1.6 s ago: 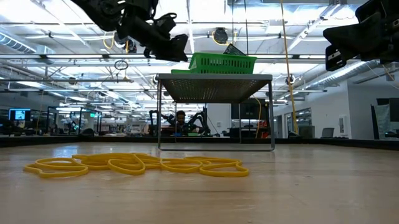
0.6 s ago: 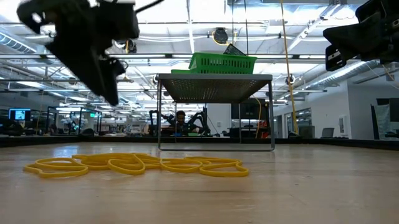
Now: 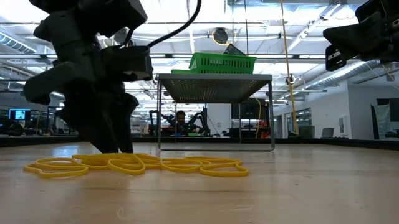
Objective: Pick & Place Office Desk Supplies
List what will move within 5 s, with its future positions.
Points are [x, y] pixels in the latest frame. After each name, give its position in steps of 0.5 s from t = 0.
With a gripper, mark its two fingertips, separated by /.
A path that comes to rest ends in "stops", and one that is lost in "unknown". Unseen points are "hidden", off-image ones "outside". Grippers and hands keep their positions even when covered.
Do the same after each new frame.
yellow rubber band: [122, 157] [129, 156] [136, 155] [142, 94] [157, 25] [175, 21] [184, 55] [185, 67] hidden hidden hidden
robot's left gripper: [132, 154]/[118, 158] [128, 164]/[120, 167] [133, 160]/[132, 161] [148, 82]/[148, 82] outside [165, 3]/[165, 2] [185, 44]/[186, 44] [188, 57]/[189, 57] [183, 60]/[188, 57] [187, 27]/[191, 20] outside

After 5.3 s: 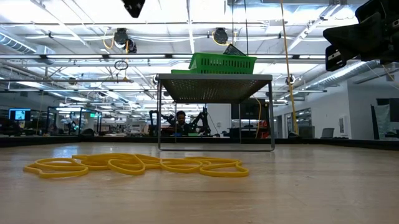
yellow rubber band: [105, 159] [105, 159] [105, 159] [108, 157] [118, 151] [128, 145] [130, 139] [143, 119] [159, 45] [165, 1] [188, 5]
yellow rubber band: [131, 164] [131, 164] [131, 164] [131, 164] [132, 162] [134, 157] [137, 152] [143, 145] [143, 154] stops
yellow rubber band: [171, 164] [171, 164] [171, 164] [171, 164] [171, 164] [169, 162] [168, 160] [165, 151] [164, 158] stops
robot's left gripper: outside [111, 78]/[87, 57] [97, 160]/[76, 156] [111, 158]/[90, 160] [127, 161]/[117, 170] [119, 167]/[118, 169] [122, 143]/[121, 143] [139, 95]/[139, 95] outside outside outside

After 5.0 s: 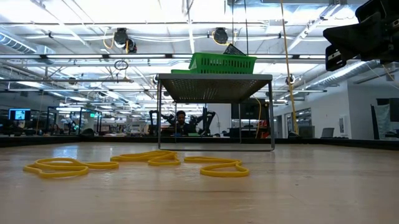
yellow rubber band: [188, 5] [195, 57] [191, 64] hidden hidden hidden hidden hidden hidden hidden hidden
yellow rubber band: [143, 156] [143, 156] [143, 156] [143, 156] [143, 156] [143, 156] [143, 156] [144, 154] [152, 144] [159, 134] [159, 129]
yellow rubber band: [164, 160] [164, 160] [164, 160] [164, 160] [164, 160] [164, 160] [164, 160] [164, 159] [166, 152] [168, 146] [161, 143]
robot's left gripper: outside [195, 45]/[195, 45] [190, 58]/[190, 58] [182, 61]/[188, 59] [158, 39]/[155, 25] [145, 73]/[138, 59] [148, 117]/[137, 113] [159, 149]/[147, 155] [158, 156]/[149, 161] [152, 159]/[151, 159] [165, 78]/[164, 77]

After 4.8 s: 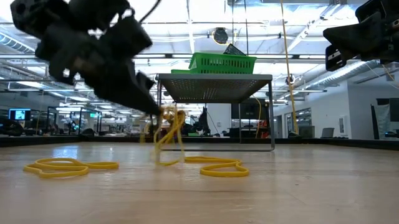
yellow rubber band: [163, 128] [154, 130] [145, 134] [143, 143] [140, 152] [140, 155] [140, 155] [143, 155] [152, 118] [169, 44] [181, 18]
yellow rubber band: [169, 142] [150, 144] [135, 146] [137, 149] [139, 152] [138, 158] [136, 162] stops
robot's left gripper: [162, 114]/[162, 113] [141, 88]/[140, 87] [121, 116]/[120, 116] [130, 105]/[129, 105] [125, 154]/[119, 151] [114, 162]/[106, 160] [120, 162]/[113, 163] [117, 169]/[113, 171] [150, 105]/[150, 105] outside outside

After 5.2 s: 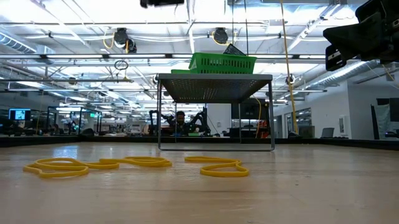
yellow rubber band: [185, 22] [190, 60] [185, 68] [186, 69] [185, 70] hidden hidden hidden hidden hidden hidden
yellow rubber band: [66, 167] [66, 167] [66, 167] [66, 167] [66, 167] [66, 167] [66, 167] [66, 167] [66, 167] [75, 167] [85, 165]
robot's left gripper: [183, 1]/[183, 1] [191, 45]/[191, 45] [188, 58]/[188, 58] [187, 61]/[190, 60] [188, 60]/[195, 57] [188, 45]/[192, 39] outside [163, 50]/[149, 39] [136, 137]/[120, 138] [142, 167]/[129, 174] [137, 171]/[134, 173]

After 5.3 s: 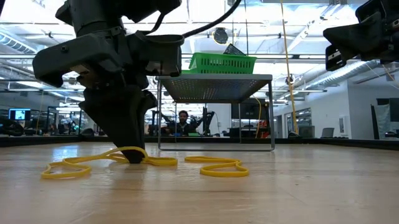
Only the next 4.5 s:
yellow rubber band: [142, 160] [139, 160] [136, 160] [135, 161] [136, 161] [130, 159] [124, 160] stops
yellow rubber band: [91, 163] [89, 165] [87, 166] [88, 166] [90, 165] [71, 153] [107, 87] [164, 24] [182, 19] [185, 38]
robot's left gripper: [143, 165]/[141, 166] [135, 160]/[120, 160] [101, 139]/[85, 139] [99, 165]/[83, 168] [82, 173]/[78, 174] [74, 129]/[74, 129] [128, 40]/[128, 40] outside outside [181, 19]/[181, 18]

